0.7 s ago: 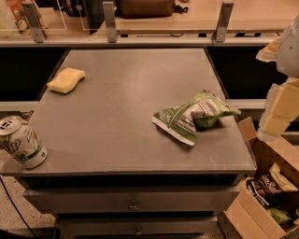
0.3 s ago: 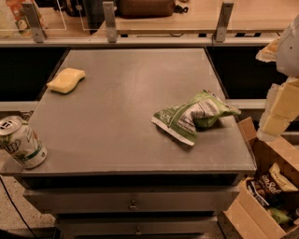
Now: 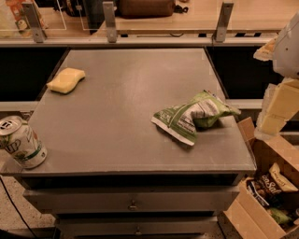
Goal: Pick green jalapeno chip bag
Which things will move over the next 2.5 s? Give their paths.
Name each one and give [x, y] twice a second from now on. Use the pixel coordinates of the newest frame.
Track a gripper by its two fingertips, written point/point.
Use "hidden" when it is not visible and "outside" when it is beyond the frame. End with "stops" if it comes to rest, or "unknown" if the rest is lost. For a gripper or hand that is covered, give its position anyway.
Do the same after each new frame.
robot gripper: [262, 137]/[255, 56] [242, 133]/[232, 58] [224, 134]/[211, 65] [211, 134]/[196, 78] [204, 129]/[191, 88] [198, 121]/[190, 97]

